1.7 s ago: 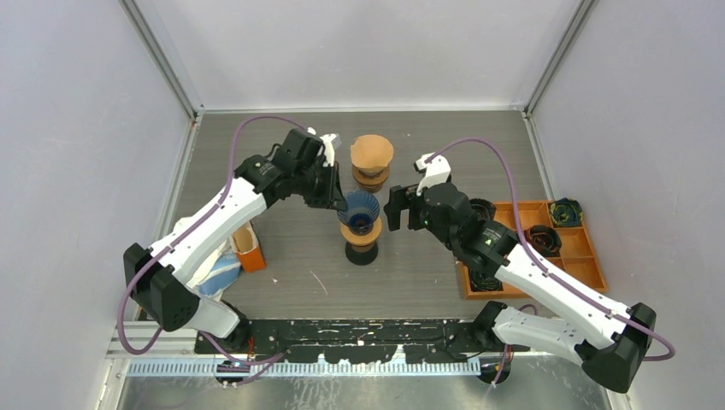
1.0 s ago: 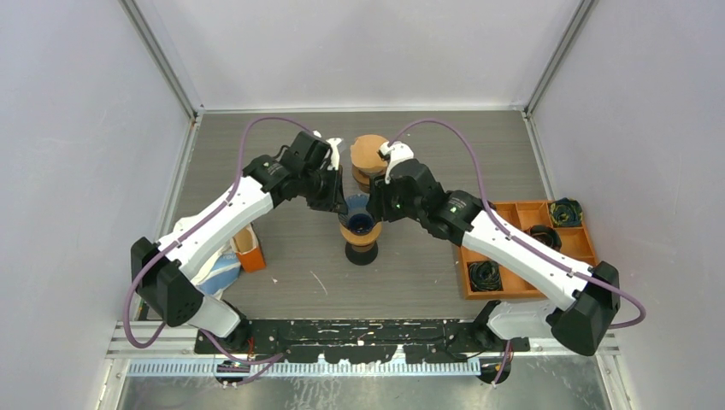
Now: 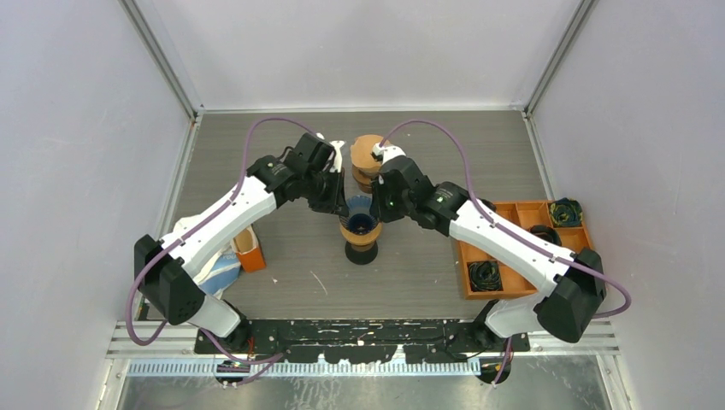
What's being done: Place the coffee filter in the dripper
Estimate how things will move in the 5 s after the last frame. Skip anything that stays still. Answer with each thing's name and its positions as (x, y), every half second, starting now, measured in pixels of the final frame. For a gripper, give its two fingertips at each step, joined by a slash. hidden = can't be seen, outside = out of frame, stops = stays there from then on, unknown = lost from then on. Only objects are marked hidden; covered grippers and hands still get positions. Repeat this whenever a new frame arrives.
robot's left gripper: (346, 214)/(347, 214) (346, 214)/(347, 214) (346, 215)/(347, 215) (341, 215)/(350, 216) (321, 200)/(344, 202) (266, 200)/(293, 197) (235, 214)/(260, 209) (232, 220)/(240, 218) stops
robot's right gripper: (372, 211)/(375, 211) (371, 212)/(375, 211) (371, 214)/(375, 213) (373, 214)/(380, 212) (368, 212)/(385, 205) (375, 206)/(405, 195) (390, 206)/(424, 195) (395, 205)/(430, 194) stops

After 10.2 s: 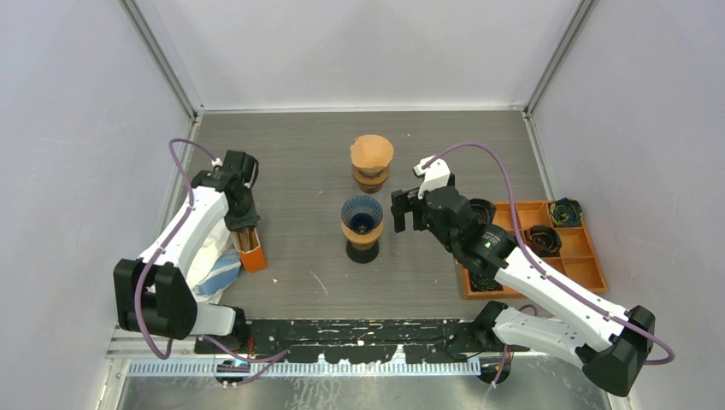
brown paper coffee filter: (246, 239) (246, 239) (244, 231) (250, 211) (276, 205) (293, 198) (295, 195) (300, 198) (302, 198) (306, 195) (310, 189)
robot's left gripper: (243, 230)/(249, 229) (246, 230)/(247, 230) (235, 216)/(236, 216) (241, 203)/(242, 203) (274, 200)/(275, 199) (289, 191)/(289, 191) (289, 187)/(290, 187) (292, 188)/(293, 188) (293, 190)/(294, 190) (291, 193)/(297, 193) (276, 194)/(301, 193)
robot's right gripper: (393, 207)/(427, 196) (393, 208)/(427, 196) (388, 209)/(421, 195) (367, 209)/(397, 190) (328, 220)/(355, 194) (306, 216)/(334, 189) (296, 209)/(325, 184) (306, 195)/(330, 180) (308, 191)/(323, 181) (315, 192)/(315, 191) (319, 176)/(320, 176)

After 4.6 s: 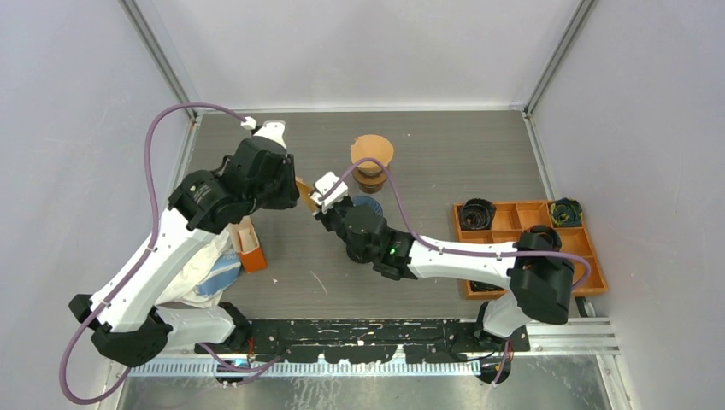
brown paper coffee filter: (306, 195) (311, 187) (315, 180) (316, 180) (314, 185) (315, 187) (327, 189) (342, 196) (354, 200) (358, 201) (360, 204)
robot's left gripper: (288, 192)/(298, 193) (278, 194)/(303, 192) (292, 186)/(318, 182) (302, 185)/(322, 182) (305, 187)/(309, 187) (301, 188)/(302, 188) (305, 192)/(307, 192) (329, 198)/(331, 198) (338, 204)/(339, 204) (337, 206)/(338, 206) (341, 209)/(342, 209)
robot's right gripper: (316, 192)/(316, 192) (321, 174)/(322, 174) (326, 185)/(327, 185) (329, 185)/(329, 185) (330, 183)/(330, 182) (335, 182)/(336, 182) (351, 180)/(351, 179) (359, 196)/(360, 195) (374, 197)/(375, 197) (379, 200)/(381, 200) (379, 204)/(381, 203)

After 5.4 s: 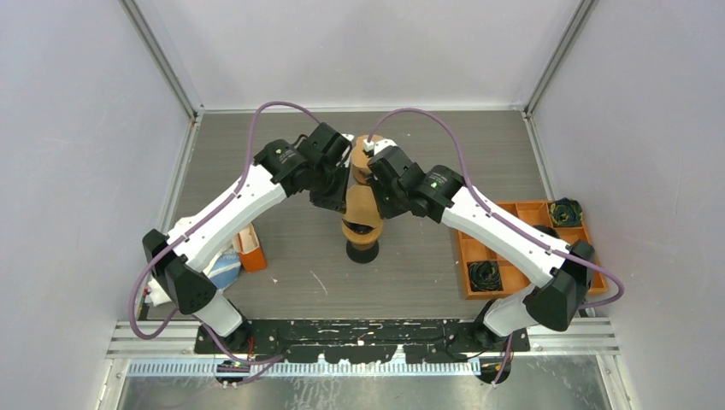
robot's left gripper: (343, 210)/(345, 210) (334, 208)/(347, 211) (330, 209)/(348, 212) (329, 213)/(347, 217) (329, 214)/(347, 218) (330, 215)/(347, 218) (331, 215)/(348, 219) (325, 213)/(348, 217) stops
robot's right gripper: (379, 209)/(383, 207) (376, 211)/(385, 207) (375, 216)/(386, 211) (374, 216)/(387, 211) (372, 208)/(391, 200) (365, 205)/(384, 198) stops

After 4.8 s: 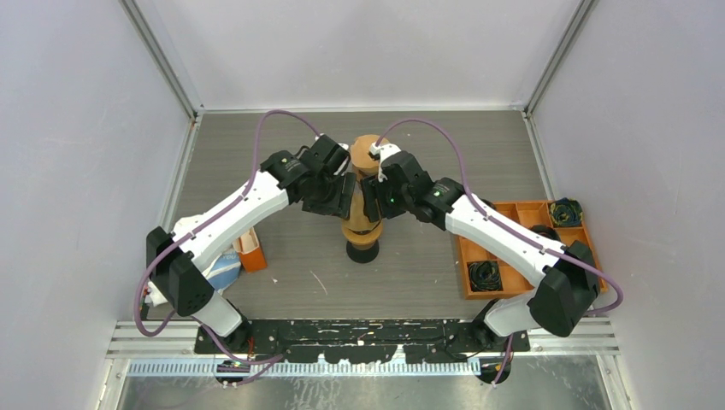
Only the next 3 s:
robot's left gripper: (325, 212)/(347, 215) (325, 212)/(348, 215) (323, 209)/(348, 213) (306, 197)/(339, 199) (240, 196)/(276, 189) (195, 208)/(235, 198) (192, 210)/(232, 199)
robot's right gripper: (366, 211)/(386, 203) (365, 205)/(387, 196) (366, 206)/(389, 197) (374, 194)/(403, 184) (428, 172)/(466, 170) (466, 179)/(507, 185) (476, 180)/(517, 187)

